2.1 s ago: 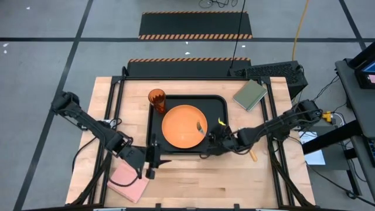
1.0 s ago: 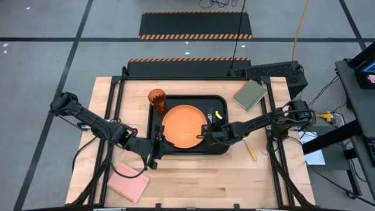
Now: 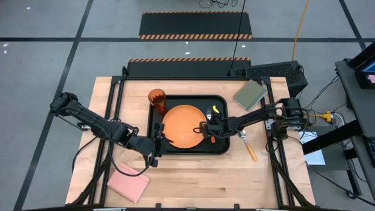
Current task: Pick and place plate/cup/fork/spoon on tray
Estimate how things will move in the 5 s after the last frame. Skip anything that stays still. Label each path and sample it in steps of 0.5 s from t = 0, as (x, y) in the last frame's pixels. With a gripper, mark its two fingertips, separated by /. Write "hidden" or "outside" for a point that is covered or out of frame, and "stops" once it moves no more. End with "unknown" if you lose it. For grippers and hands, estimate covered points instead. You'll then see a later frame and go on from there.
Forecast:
spoon with light orange handle: (248, 146) (248, 146) (248, 146) (248, 146) hidden hidden hidden hidden (241, 144) (225, 138) (217, 127)
robot's left gripper: (174, 142)/(172, 148) (174, 142)/(173, 148) (174, 142)/(172, 148) (171, 150)/(170, 157) (169, 154)/(169, 161) stops
robot's right gripper: (209, 123)/(209, 123) (208, 123)/(210, 123) (212, 121)/(215, 120) (220, 140)/(223, 138) (242, 142)/(246, 140) (244, 143)/(248, 140) (243, 144)/(247, 141) (244, 143)/(245, 143) (237, 143)/(238, 143) (221, 136)/(222, 135) (212, 123)/(213, 122)

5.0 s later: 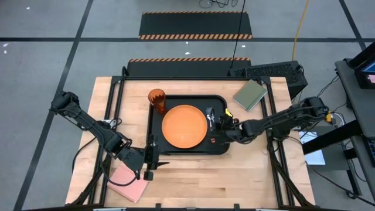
robot's right gripper: (212, 123)/(213, 122) (215, 121)/(216, 121) (218, 121)/(219, 121) (218, 123)/(219, 123) (217, 121)/(219, 121) (217, 120)/(219, 120) (212, 129)/(215, 128) (211, 122)/(214, 121) (211, 123)/(214, 122) (213, 123)/(215, 122) (219, 127)/(222, 126)

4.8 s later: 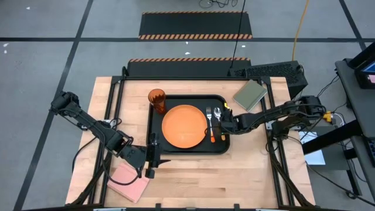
robot's left gripper: (172, 152)/(171, 159) (172, 152)/(171, 159) (172, 152)/(171, 159) (172, 152)/(171, 159) (172, 152)/(171, 159) (172, 151)/(171, 158) (172, 151)/(172, 158) (173, 150)/(172, 157) (171, 147)/(171, 151) (163, 146)/(163, 146) (156, 140)/(156, 140)
robot's right gripper: (220, 127)/(223, 126) (219, 129)/(222, 128) (218, 130)/(221, 129) (217, 131)/(220, 130) (216, 133)/(219, 131) (219, 133)/(222, 132) (217, 133)/(220, 132) (208, 135)/(210, 132) (214, 142)/(214, 142) (221, 146)/(221, 146) (229, 139)/(229, 139)

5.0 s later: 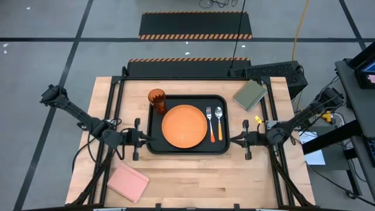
robot's left gripper: (156, 140)/(156, 140) (156, 138)/(156, 138) (157, 134)/(157, 135) (157, 134)/(157, 135) (157, 134)/(157, 135) (157, 134)/(157, 135) (157, 134)/(157, 135) (157, 136)/(157, 137) (157, 136)/(157, 137) (155, 131)/(155, 131) (153, 129)/(153, 130)
robot's right gripper: (229, 139)/(229, 139) (233, 138)/(233, 138) (234, 136)/(234, 136) (232, 130)/(232, 130) (235, 128)/(235, 128) stops

